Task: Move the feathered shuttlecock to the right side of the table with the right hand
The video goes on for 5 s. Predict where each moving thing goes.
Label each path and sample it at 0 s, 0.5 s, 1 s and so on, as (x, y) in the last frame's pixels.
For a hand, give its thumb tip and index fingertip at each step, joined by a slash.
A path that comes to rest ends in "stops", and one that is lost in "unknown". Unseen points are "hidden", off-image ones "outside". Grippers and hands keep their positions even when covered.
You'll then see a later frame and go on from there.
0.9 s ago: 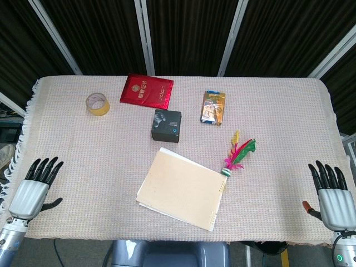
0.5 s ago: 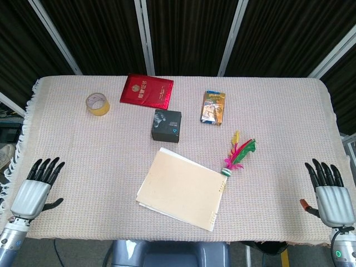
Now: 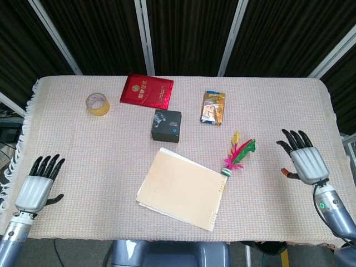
colorful feathered shuttlecock: (237, 155) (237, 155) (233, 156) (232, 157) (232, 157) (232, 157) (232, 158) (233, 164) (244, 172) (254, 158) (264, 154)
left robot hand: (63, 195)/(64, 159) (63, 193)/(65, 158) (63, 192)/(64, 156) (62, 190)/(62, 155) (60, 190)/(59, 154) (59, 191)/(58, 155) (59, 191)/(58, 156) (59, 191)/(58, 156) (60, 193)/(60, 157) (62, 193)/(62, 157) (63, 193)/(64, 158)
right robot hand: (283, 170)/(277, 142) (273, 157)/(264, 134) (263, 159)/(252, 137) (254, 158)/(241, 136) (248, 156)/(235, 135) (245, 159)/(234, 141) (243, 160)/(233, 145) (242, 161)/(236, 150) (253, 165)/(247, 154) (263, 150)/(260, 139) (271, 148)/(269, 136)

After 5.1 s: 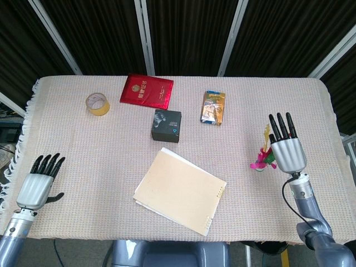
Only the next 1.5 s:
colorful feathered shuttlecock: (265, 154) (256, 169) (264, 169) (267, 169)
right robot hand: (273, 149)/(271, 136) (265, 160)/(262, 147) (275, 163)/(266, 132) (285, 162)/(281, 132)

